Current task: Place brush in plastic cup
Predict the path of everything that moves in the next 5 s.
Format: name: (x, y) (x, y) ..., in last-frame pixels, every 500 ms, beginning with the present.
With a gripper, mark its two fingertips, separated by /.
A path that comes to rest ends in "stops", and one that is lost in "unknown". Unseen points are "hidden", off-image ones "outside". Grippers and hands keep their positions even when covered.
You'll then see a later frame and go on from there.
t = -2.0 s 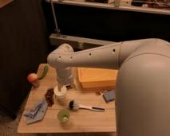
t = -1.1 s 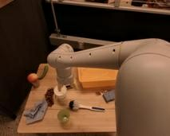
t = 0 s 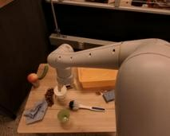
robot's right gripper: (59, 89)/(76, 87) (63, 87)/(79, 81) (68, 85)/(83, 75) (74, 91)/(87, 81) (82, 97)/(94, 87) (82, 101)/(92, 89) (84, 108)/(89, 93) (83, 108)/(87, 93) (79, 109)/(81, 94) (78, 112)/(80, 97) (79, 113)/(80, 99)

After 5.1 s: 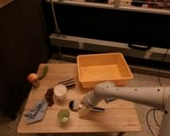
black and white dish brush: (85, 107) (85, 107) (85, 108) (87, 103) (85, 103) (82, 106) (81, 108) (80, 111) (78, 111) (76, 112) (75, 113)
robot's right gripper: (79, 113)/(80, 99) (78, 109)/(79, 104) (79, 107)/(79, 105) (83, 102)/(83, 101) (80, 101)/(80, 100) (77, 105)/(77, 104) (77, 109)/(77, 108) (76, 111)/(76, 110) (74, 111)/(74, 110) (72, 114)/(70, 110) (73, 122)/(67, 106)

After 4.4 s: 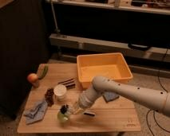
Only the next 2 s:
robot's right gripper: (72, 113)/(71, 110) (72, 121)/(67, 107) (73, 124)/(66, 106) (74, 124)/(67, 106) (77, 121)/(71, 103)

